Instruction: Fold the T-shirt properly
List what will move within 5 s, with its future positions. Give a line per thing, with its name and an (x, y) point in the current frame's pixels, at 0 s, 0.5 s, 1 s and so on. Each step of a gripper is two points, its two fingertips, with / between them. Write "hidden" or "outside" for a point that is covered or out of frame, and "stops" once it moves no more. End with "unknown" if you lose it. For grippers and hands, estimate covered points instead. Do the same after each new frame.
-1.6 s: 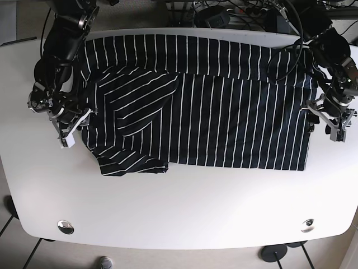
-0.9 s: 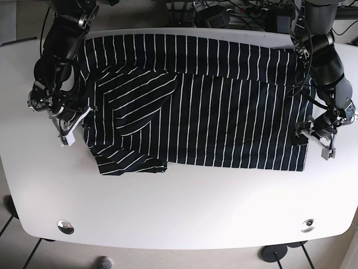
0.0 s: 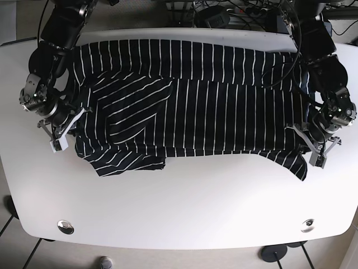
navy striped T-shirt: (190, 103) (180, 171) (171, 240) (175, 191) (179, 141) (180, 169) (186, 224) (183, 192) (186, 135) (186, 137) (182, 179)
robot's left gripper: (301, 156)/(300, 156) (310, 263)/(309, 263) outside (314, 216)/(313, 216) (304, 130)/(303, 130) (286, 209)/(285, 209) outside (323, 240)/(322, 240) (317, 122)/(316, 122) (313, 105)/(312, 105) (293, 228)/(292, 228)
robot's right gripper: (81, 134)/(80, 134) (62, 242)/(60, 243) outside (55, 195)/(54, 196) (66, 107)/(65, 107) (66, 181)/(64, 181) outside (50, 213)/(48, 214) (62, 97)/(60, 97) (63, 76)/(62, 76) (61, 196)/(59, 196)

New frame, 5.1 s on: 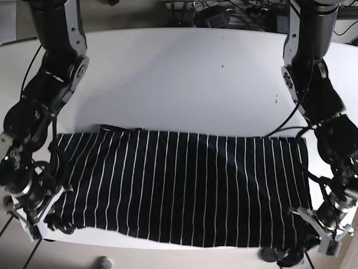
navy striped T-shirt: (182, 188) (187, 170) (192, 151) (197, 133) (202, 113) (202, 106) (202, 104) stops
robot's left gripper: (303, 253)/(302, 253) outside (320, 203)/(319, 203) (331, 113)/(330, 113) (336, 86)/(335, 86) (351, 82)/(335, 82) (352, 80)/(335, 81) (317, 68)/(311, 67) (322, 68)/(316, 67) (325, 84)/(315, 81) (324, 87)/(307, 85)
robot's right gripper: (57, 221)/(55, 221) outside (61, 172)/(59, 172) (77, 90)/(76, 90) (86, 61)/(84, 62) (103, 54)/(92, 59) (108, 49)/(88, 60) (101, 41)/(94, 43) (75, 46)/(68, 49) (100, 69)/(79, 80) (120, 62)/(113, 65)

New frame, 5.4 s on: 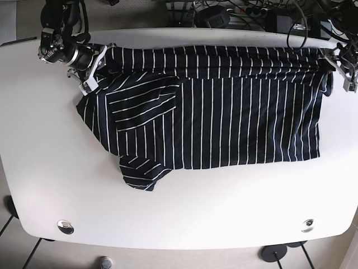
navy striped T-shirt: (201, 109) (197, 109) (197, 109) (197, 109) (197, 109) (197, 109) (195, 109) (192, 100) (189, 95) (187, 91) (187, 91)
robot's left gripper: (341, 77)/(328, 76) (354, 99)/(341, 98) (304, 109)/(290, 104) (311, 113)/(297, 109) (327, 78)/(313, 77) (334, 60)/(321, 62) (321, 59)/(315, 60) (325, 54)/(324, 54) (334, 51)/(319, 51) (341, 94)/(326, 93) (323, 119)/(307, 116)
robot's right gripper: (113, 71)/(106, 73) (107, 70)/(100, 74) (110, 107)/(91, 115) (104, 124)/(86, 131) (82, 64)/(63, 71) (81, 56)/(75, 57) (79, 57)/(77, 57) (63, 45)/(61, 46) (67, 42)/(46, 47) (77, 102)/(55, 109) (109, 159)/(90, 161)

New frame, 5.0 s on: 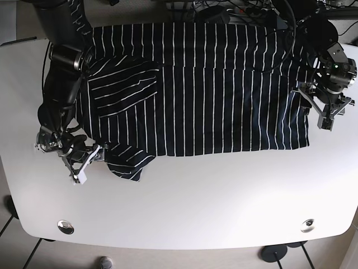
navy striped T-shirt: (187, 91) (190, 94) (191, 98) (191, 98) (191, 98) (191, 97) (190, 95) (188, 87) (187, 83) stops
robot's left gripper: (323, 119)/(307, 116) (320, 113)/(304, 110) (317, 112)/(302, 109) (330, 115)/(315, 113) (325, 129)/(306, 135) (301, 146)/(301, 146) (323, 170)/(322, 170) (326, 118)/(325, 117) (332, 118)/(318, 116) (303, 105)/(289, 101) (302, 104)/(288, 100)
robot's right gripper: (109, 159)/(90, 161) (120, 176)/(119, 177) (97, 179)/(75, 184) (101, 150)/(92, 150) (96, 148)/(94, 148) (95, 148)/(94, 148) (72, 158)/(70, 158) (66, 102)/(65, 103) (92, 116)/(67, 123) (120, 133)/(98, 136) (104, 138)/(104, 138)

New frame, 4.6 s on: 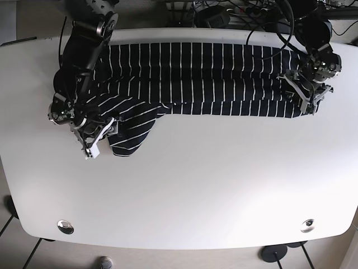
navy striped T-shirt: (187, 82) (189, 81) (190, 80) (191, 80) (192, 84) (191, 92) (189, 95) (188, 94) (174, 98) (156, 100) (152, 100)
robot's left gripper: (302, 104)/(288, 100) (302, 104)/(288, 100) (305, 103)/(291, 100) (300, 122)/(285, 117) (286, 98)/(272, 92) (289, 112)/(275, 108) (320, 109)/(302, 112) (296, 113)/(292, 113) (268, 127)/(265, 126) (192, 124)/(189, 123) (165, 136)/(147, 125)
robot's right gripper: (122, 133)/(103, 136) (103, 128)/(102, 128) (84, 74)/(83, 74) (84, 81)/(65, 84) (117, 83)/(111, 84) (112, 95)/(107, 97) (109, 98)/(104, 99) stops

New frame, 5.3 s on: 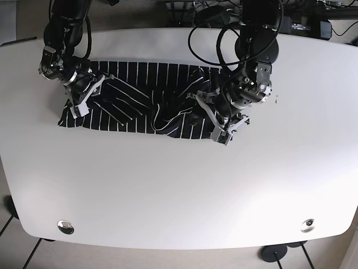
navy striped T-shirt: (152, 100) (152, 100) (152, 101) (150, 102) (149, 102) (146, 102) (146, 101) (144, 103) (145, 108) (153, 110) (154, 111)
robot's left gripper: (210, 136)/(194, 129) (165, 99)/(163, 97) (187, 123)/(185, 122) (157, 115)/(156, 113) (143, 136)/(141, 134) (223, 120)/(221, 119) (229, 114)/(227, 113) (218, 112)/(216, 111) (195, 111)/(193, 111) (193, 111)/(191, 110) (254, 125)/(252, 125)
robot's right gripper: (109, 100)/(104, 101) (110, 101)/(105, 102) (110, 103)/(104, 104) (109, 103)/(104, 104) (108, 110)/(103, 112) (61, 112)/(45, 104) (90, 106)/(76, 100) (77, 107)/(74, 107) (139, 116)/(136, 118) (175, 116)/(163, 120) (174, 110)/(154, 119)

